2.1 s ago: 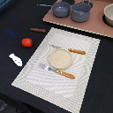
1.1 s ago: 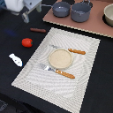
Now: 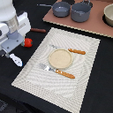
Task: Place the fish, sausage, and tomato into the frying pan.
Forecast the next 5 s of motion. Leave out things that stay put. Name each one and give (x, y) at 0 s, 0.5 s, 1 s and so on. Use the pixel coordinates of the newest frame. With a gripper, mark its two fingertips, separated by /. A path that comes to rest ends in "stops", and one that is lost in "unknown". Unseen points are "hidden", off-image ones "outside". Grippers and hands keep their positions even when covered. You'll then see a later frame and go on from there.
white toy fish: (16, 60) (16, 60) (16, 60) (16, 60) (16, 61) (16, 56) (25, 34) (38, 12) (50, 3) (58, 0) (63, 2)
gripper: (8, 53)/(21, 43) (6, 60)/(19, 51) (7, 64)/(20, 54) (7, 64)/(20, 54) (11, 61)/(17, 56) (11, 55)/(15, 53) (18, 35)/(22, 33) (33, 10)/(36, 8) (45, 1)/outside outside outside

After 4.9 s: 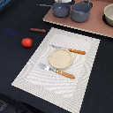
white toy fish: (63, 1) (62, 8) (61, 10) stops
gripper: outside (62, 4)/(62, 2) (59, 0)/outside outside (42, 8)/outside (31, 22)/(38, 13) (26, 34)/(34, 24) (26, 40)/(34, 30) (24, 45)/(31, 35) (22, 47)/(29, 38) (23, 48)/(30, 39)

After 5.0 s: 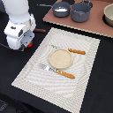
red tomato: (27, 43) (28, 42) (33, 33) (41, 22) (49, 11) (58, 1) (58, 4) (58, 7) stops
gripper: (23, 48)/(30, 39) (25, 46)/(29, 40) (30, 36)/(33, 30) (39, 14)/(42, 10) (48, 6)/(49, 2) (57, 3)/outside (60, 2)/outside (60, 5)/outside outside outside (46, 10)/(51, 2)

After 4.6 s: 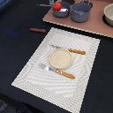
brown sausage: (38, 30) (38, 30) (38, 30) (38, 30) (38, 31) (38, 31) (38, 31) (42, 23) hidden hidden hidden
gripper: outside (45, 12)/(50, 4) (41, 21)/(46, 13) (38, 29)/(43, 21) (37, 33)/(42, 25) (37, 32)/(40, 28) (38, 31)/(39, 29) (42, 22)/(43, 21) (49, 8)/(50, 7) outside outside

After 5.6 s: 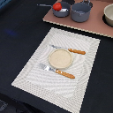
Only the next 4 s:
brown sausage: hidden hidden hidden (62, 1) (63, 3) (63, 5) (64, 7) (65, 8) (65, 8)
gripper: outside outside outside outside outside (67, 3)/(65, 2) (67, 4)/(64, 2) outside outside

